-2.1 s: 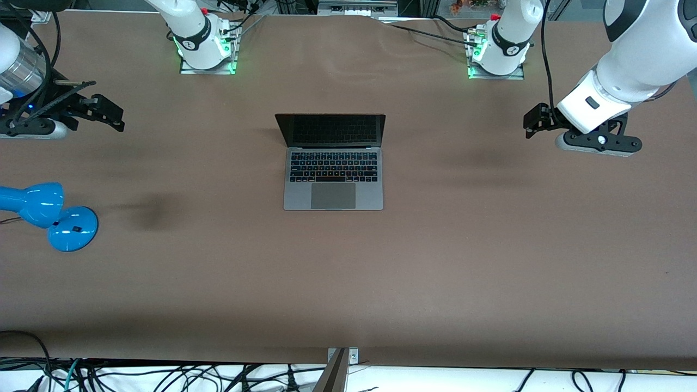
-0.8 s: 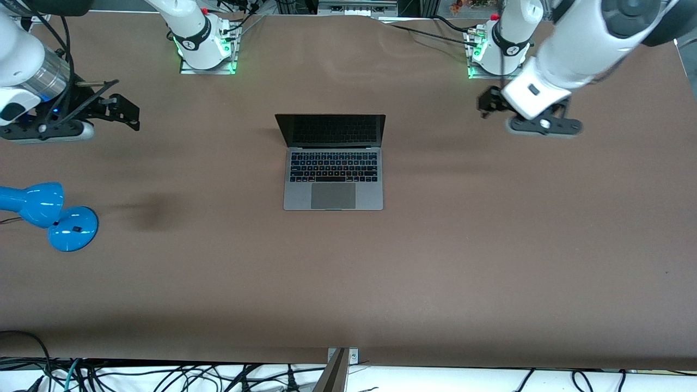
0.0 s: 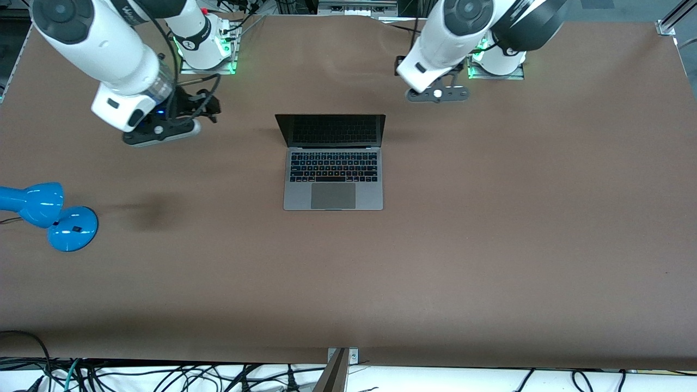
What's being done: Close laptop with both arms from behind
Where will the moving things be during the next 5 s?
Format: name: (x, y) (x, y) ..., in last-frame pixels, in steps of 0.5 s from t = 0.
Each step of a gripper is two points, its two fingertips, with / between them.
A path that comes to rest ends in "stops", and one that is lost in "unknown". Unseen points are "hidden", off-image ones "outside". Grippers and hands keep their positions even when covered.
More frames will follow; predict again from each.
grey laptop: (332, 161) (332, 161) (332, 161) (332, 163) (332, 165) (333, 170) (333, 175) stops
robot's left gripper: (403, 74)/(435, 74) (390, 75)/(395, 75) (372, 90)/(372, 90) (369, 104)/(369, 103) (373, 113)/(373, 113) (375, 124)/(375, 124) (376, 137)/(376, 137) (378, 145)/(379, 145) (379, 151)/(379, 151) (379, 160)/(379, 160) (379, 168)/(380, 168)
robot's right gripper: (175, 128)/(214, 120) (215, 117)/(251, 111) (252, 101)/(266, 100) (276, 90)/(276, 90) (283, 91)/(283, 91) (289, 102)/(289, 102) (292, 117)/(292, 117) (283, 135)/(284, 135) (284, 149)/(284, 149) (287, 159)/(288, 159) (286, 172)/(286, 172)

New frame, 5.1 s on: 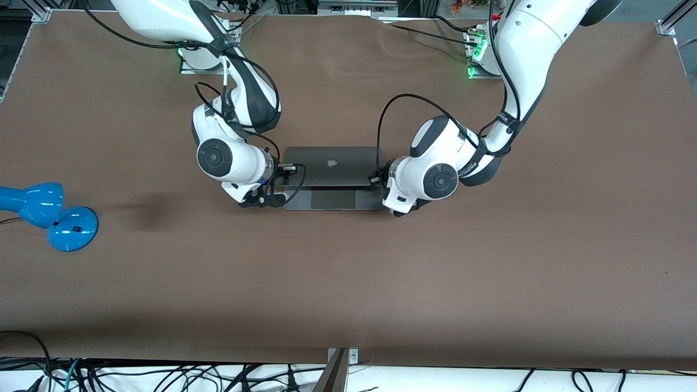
robot's left gripper: (379, 170)/(379, 170) (379, 179)/(379, 179) (377, 187)/(377, 187) (375, 191)/(375, 190) (375, 193)/(375, 193) (370, 202)/(384, 194) (391, 203)/(420, 191) (443, 177)/(480, 169) (498, 147)/(539, 143) (525, 108)/(570, 107) (533, 105)/(578, 109)
robot's right gripper: (285, 174)/(285, 174) (287, 185)/(287, 185) (290, 194)/(290, 194) (290, 200)/(290, 200) (290, 201)/(290, 201) (288, 206)/(295, 205) (251, 194)/(281, 189) (153, 166)/(192, 165) (90, 129)/(135, 131) (58, 121)/(103, 126) (47, 116)/(94, 122)

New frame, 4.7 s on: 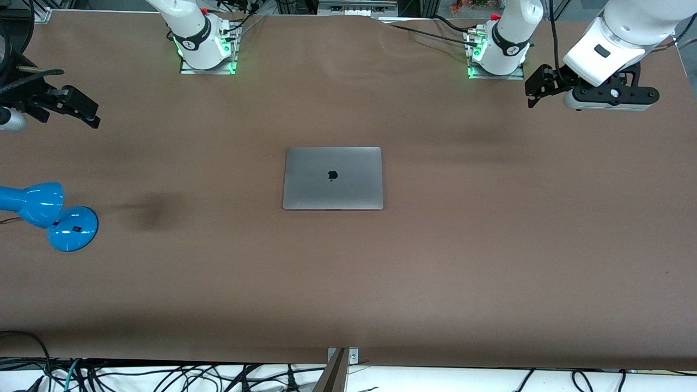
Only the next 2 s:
robot's left gripper: (531, 104)/(575, 106) (533, 108)/(578, 112) (520, 119)/(565, 125) (523, 125)/(569, 132) (530, 122)/(577, 129)

